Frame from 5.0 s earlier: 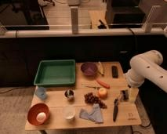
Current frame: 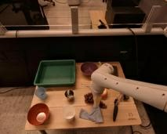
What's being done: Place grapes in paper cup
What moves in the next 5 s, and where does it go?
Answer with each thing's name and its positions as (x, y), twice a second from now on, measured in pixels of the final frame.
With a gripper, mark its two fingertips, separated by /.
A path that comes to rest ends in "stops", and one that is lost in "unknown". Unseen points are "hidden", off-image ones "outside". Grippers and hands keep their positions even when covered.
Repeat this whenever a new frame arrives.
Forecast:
bunch of dark red grapes: (94, 100) (94, 100) (93, 99) (93, 99) (92, 98) (91, 98) (91, 98) (90, 97) (90, 97) (89, 96) (88, 96)
robot's right gripper: (95, 104)/(88, 88) (94, 106)/(88, 89) (93, 108)/(88, 90) (92, 108)/(88, 91) (91, 108)/(88, 91) (91, 108)/(88, 91) (90, 106)/(88, 92) (90, 101)/(89, 95) (90, 96)/(90, 95) (89, 93)/(89, 92) (88, 92)/(87, 91)

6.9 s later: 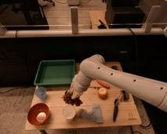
bunch of dark red grapes: (72, 99) (71, 94) (70, 95) (63, 100) (62, 103) (62, 106) (63, 109) (64, 110) (65, 110) (66, 109) (66, 110)
robot's right gripper: (71, 95)/(71, 94) (71, 90)/(70, 89) (70, 91)/(70, 90) (64, 96)/(63, 94) (60, 99)/(60, 98) (61, 102)/(60, 101) (63, 105)/(63, 104) (64, 106)/(63, 105) (67, 111)/(61, 99) (70, 114)/(61, 94) (71, 114)/(62, 94)

